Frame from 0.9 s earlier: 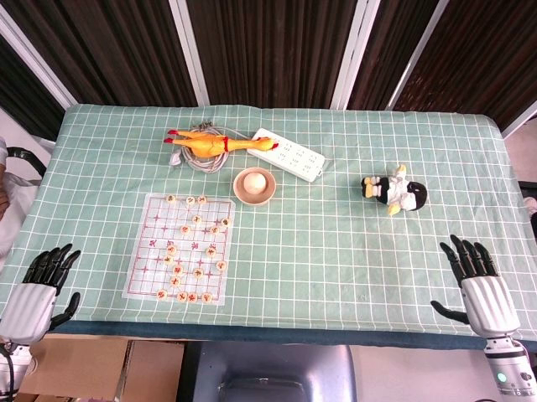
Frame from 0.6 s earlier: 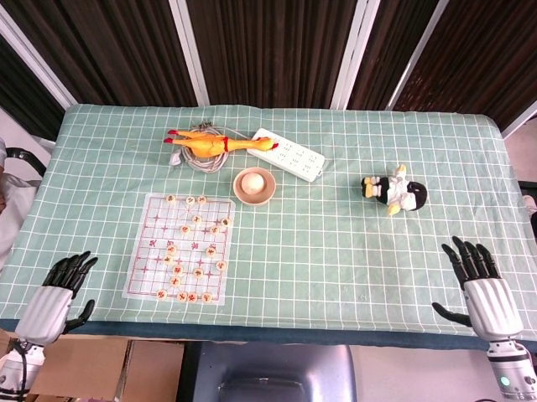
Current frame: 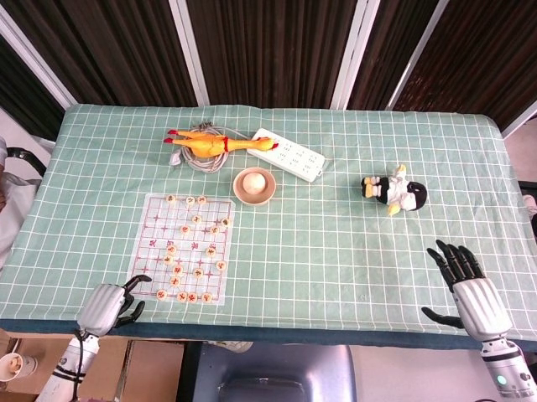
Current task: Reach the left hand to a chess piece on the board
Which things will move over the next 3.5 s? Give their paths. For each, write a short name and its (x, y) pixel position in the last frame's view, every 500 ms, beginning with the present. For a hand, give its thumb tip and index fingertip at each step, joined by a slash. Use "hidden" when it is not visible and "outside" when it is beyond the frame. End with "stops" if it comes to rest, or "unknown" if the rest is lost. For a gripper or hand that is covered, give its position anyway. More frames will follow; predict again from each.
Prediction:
round wooden chess piece with red character: (161, 295) (161, 295) (160, 295) (160, 295) (160, 287) (160, 280) stops
left robot hand: (143, 302)/(151, 280) (157, 302)/(164, 283) (159, 302)/(165, 288) (159, 302)/(164, 289) (159, 293)/(164, 281) (159, 287)/(163, 274) (158, 286)/(163, 273) (155, 285)/(160, 270)

